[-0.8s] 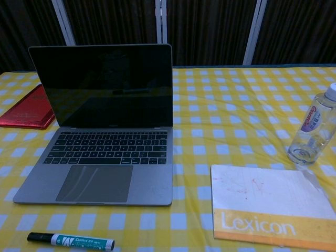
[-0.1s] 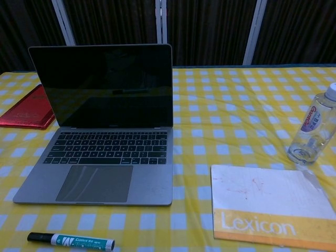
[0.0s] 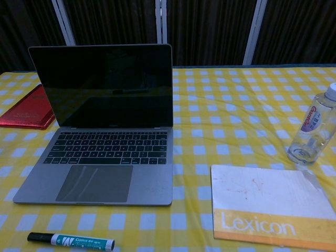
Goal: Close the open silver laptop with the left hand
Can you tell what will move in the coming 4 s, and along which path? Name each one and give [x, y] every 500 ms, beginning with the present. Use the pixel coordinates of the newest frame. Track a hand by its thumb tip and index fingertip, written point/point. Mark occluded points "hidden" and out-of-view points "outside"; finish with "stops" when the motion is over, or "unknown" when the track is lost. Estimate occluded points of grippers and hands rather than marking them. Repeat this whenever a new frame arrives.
silver laptop: [103, 126] [103, 126] [103, 126] [101, 132] [99, 151] [98, 161] [98, 166] stops
left robot hand: outside [40, 29]/[77, 23] [47, 37]/[81, 42] [31, 52]/[60, 50] [15, 88]/[56, 97] [30, 125]/[72, 136] [48, 155]/[86, 164] [44, 142]/[85, 147] [30, 106]/[78, 106]

